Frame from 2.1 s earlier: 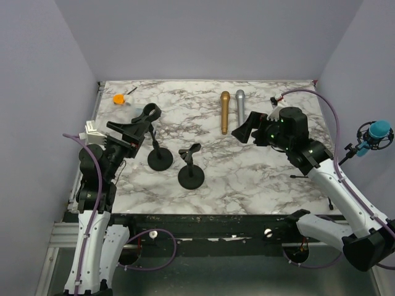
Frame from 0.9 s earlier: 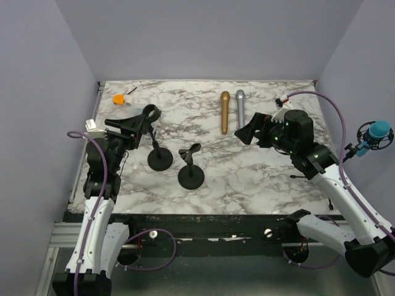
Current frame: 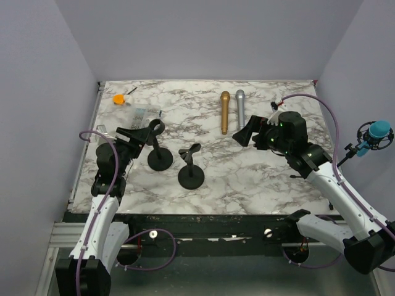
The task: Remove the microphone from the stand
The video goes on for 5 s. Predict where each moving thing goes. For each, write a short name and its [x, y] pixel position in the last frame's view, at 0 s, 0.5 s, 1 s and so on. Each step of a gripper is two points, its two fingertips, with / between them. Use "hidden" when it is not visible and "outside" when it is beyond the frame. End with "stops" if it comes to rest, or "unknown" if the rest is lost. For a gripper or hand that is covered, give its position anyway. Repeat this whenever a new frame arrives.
blue microphone: [374, 136] [374, 136] [374, 136] [374, 136] [374, 136] [373, 134] [367, 124] [365, 123] [349, 125] [287, 113] [264, 117]
black tripod stand with shock mount: [342, 162] [342, 162] [342, 162] [342, 162] [342, 162] [341, 160] [337, 154] [335, 150] [320, 148] [265, 141] [245, 145]
robot's left gripper: [143, 139]/[149, 128] [125, 129]/[141, 118] [165, 111]/[184, 117] [161, 116]/[181, 130] [166, 119]/[186, 138] [165, 121]/[186, 138] [168, 121]/[189, 138] stops
robot's right gripper: [234, 135]/[252, 138] [234, 137]/[252, 139] [258, 145]/[278, 153] [299, 145]/[317, 161] [322, 150]/[336, 167] [334, 145]/[346, 163] [336, 146]/[342, 155] [331, 144]/[333, 147] [316, 141]/[317, 143] [261, 136]/[263, 137] [233, 146]/[238, 147]

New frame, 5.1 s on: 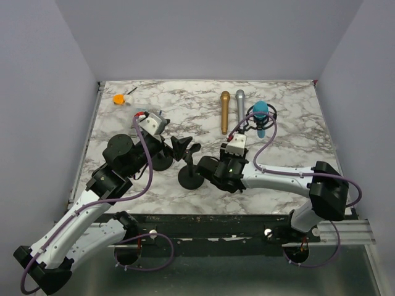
blue microphone: [260, 118] [260, 118] [260, 118] [260, 118] hidden hidden hidden hidden [260, 99] [259, 84] [281, 70]
black tripod stand with shock mount: [241, 146] [241, 146] [241, 146] [241, 146] [241, 146] [241, 146] [241, 146] [241, 144] [239, 139] [236, 130] [236, 129]
robot's right gripper: [230, 151]/[240, 153] [223, 157]/[246, 159] [202, 161]/[224, 152] [206, 117]/[234, 109] [243, 96]/[272, 95] [251, 107]/[275, 105] [251, 109]/[271, 107] [251, 106]/[266, 104] [253, 81]/[270, 79] [257, 64]/[274, 63] [281, 53]/[299, 57]

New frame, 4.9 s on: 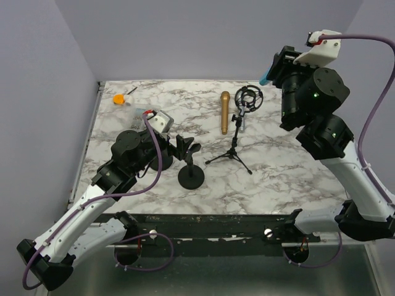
blue microphone: [281, 70] hidden [285, 104] [267, 114] [260, 116] [250, 115] stops
robot's right gripper: [278, 53]/[296, 57] [292, 54]/[309, 57] [284, 90]/[295, 92] [267, 96]/[277, 100] [256, 102]/[264, 105] [245, 101]/[253, 104] [244, 100]/[257, 105] [257, 109]/[273, 116] [245, 145]/[261, 151] [234, 145]/[242, 149] [231, 144]/[235, 147]

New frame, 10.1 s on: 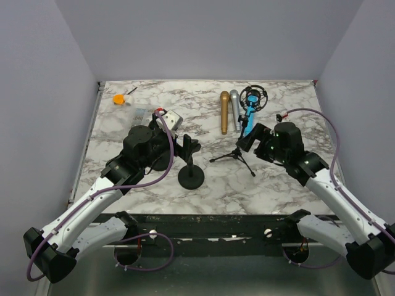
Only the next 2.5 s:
black tripod stand with shock mount: [241, 130] [241, 130] [241, 132] [238, 138] stops
robot's left gripper: [178, 125]/[197, 140] [179, 126]/[198, 141] [179, 126]/[198, 141] [179, 126]/[198, 141] [176, 125]/[196, 140] [131, 122]/[157, 139]
robot's right gripper: [238, 143]/[254, 150] [244, 117]/[261, 126] [247, 116]/[256, 121] [246, 130]/[254, 135] [251, 125]/[269, 132] [286, 112]/[309, 117]

